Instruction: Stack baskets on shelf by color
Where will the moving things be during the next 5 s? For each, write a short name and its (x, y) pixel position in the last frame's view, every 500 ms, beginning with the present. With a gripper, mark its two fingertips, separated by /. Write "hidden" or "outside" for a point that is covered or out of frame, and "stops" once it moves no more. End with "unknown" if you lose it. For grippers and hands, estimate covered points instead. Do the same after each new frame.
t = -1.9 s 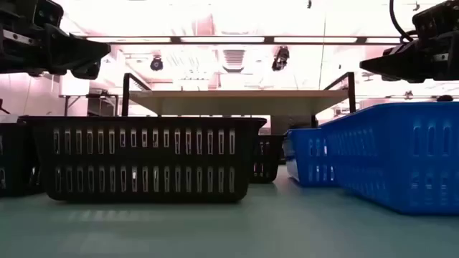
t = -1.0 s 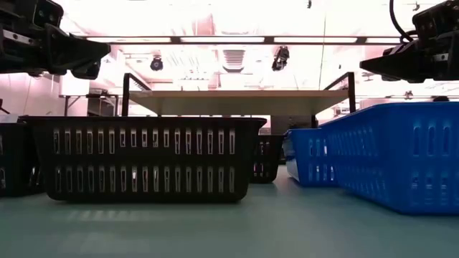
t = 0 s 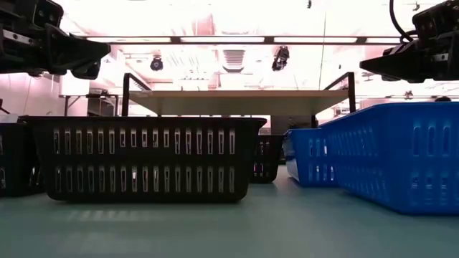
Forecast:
robot's left gripper: (116, 57)/(116, 57) (116, 57)/(116, 57) (116, 57)/(116, 57) (116, 35)/(116, 35) outside outside outside stops
robot's right gripper: (360, 78)/(360, 78) (360, 78)/(360, 78) (360, 77)/(360, 77) (351, 59)/(351, 59) (358, 17)/(358, 17) outside outside outside outside outside outside

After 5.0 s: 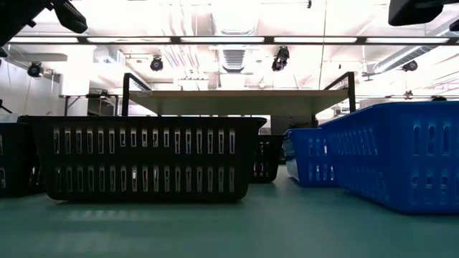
blue slotted plastic basket: (416, 158) (413, 157) (407, 136) (381, 98) (330, 71) (287, 51) (281, 63) (276, 71) (271, 75) stops
robot's right gripper: outside outside outside outside outside (288, 47)/(288, 47) (283, 55)/(283, 55) (273, 70)/(273, 70) (259, 44)/(260, 47) (288, 62)/(288, 62) (300, 84)/(300, 84)

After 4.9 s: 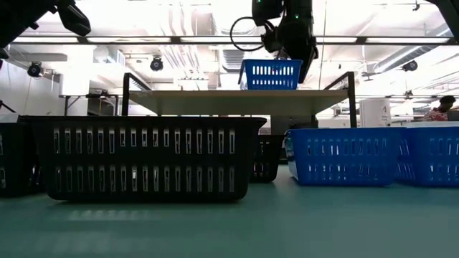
blue slotted plastic basket: (271, 75) (259, 75) (247, 75) (237, 75) stops
robot's right gripper: (301, 82)/(301, 82) (281, 82)/(281, 82) (274, 80)/(274, 80) (286, 28)/(286, 28) outside outside (298, 8)/(298, 8) (326, 4)/(326, 4) outside stops

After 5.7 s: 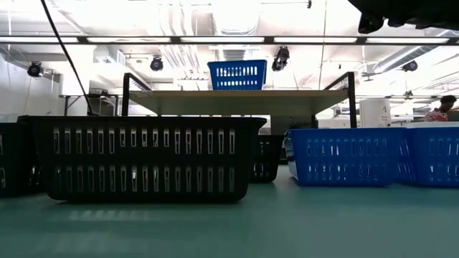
clear plastic bin: hidden hidden hidden hidden hidden hidden hidden (149, 6) (150, 26) (156, 52) (165, 62)
black slotted plastic basket: (145, 158) (145, 158) (145, 158) (145, 158) (157, 158) (170, 158) (182, 158) stops
robot's left gripper: outside outside outside outside outside outside outside outside outside (177, 56)/(177, 56) (191, 52)/(191, 52)
robot's right gripper: outside outside outside outside outside outside outside outside outside (350, 3)/(350, 3) (350, 4)/(350, 4)

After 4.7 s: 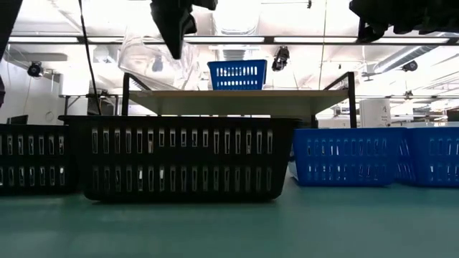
blue slotted plastic basket: (237, 75) (242, 75) (247, 75) stops
clear plastic bin: (160, 61) (168, 63) (176, 65) (184, 67) stops
robot's left gripper: (182, 60)/(182, 60) (203, 48)/(203, 48) (202, 52)/(202, 52) (209, 52)/(208, 50) outside outside outside outside stops
robot's right gripper: (350, 4)/(350, 4) (350, 4)/(350, 4) (350, 4)/(350, 4) (350, 6)/(350, 6) (350, 6)/(350, 6) (331, 14)/(331, 14) (293, 52)/(293, 52) (284, 81)/(284, 81) (273, 83)/(273, 83) (281, 73)/(281, 73) (283, 71)/(283, 71)

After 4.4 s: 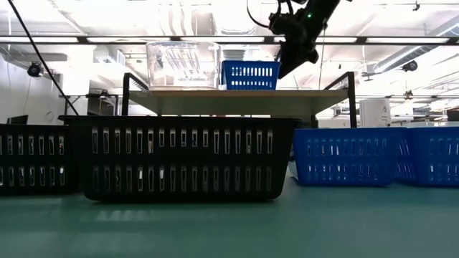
black slotted plastic basket: (182, 158) (182, 158) (182, 158) (182, 158) (182, 158) (182, 158) (182, 158) (182, 158) (183, 158) (192, 108) (195, 0)
robot's right gripper: (279, 76)/(279, 76) (283, 72)/(283, 72) (282, 66)/(282, 66) (292, 25)/(292, 25) (315, 2)/(315, 2) (313, 45)/(305, 49) (315, 97)/(289, 90) (300, 130)/(276, 122) (298, 158)/(277, 152) (282, 106)/(282, 106) outside

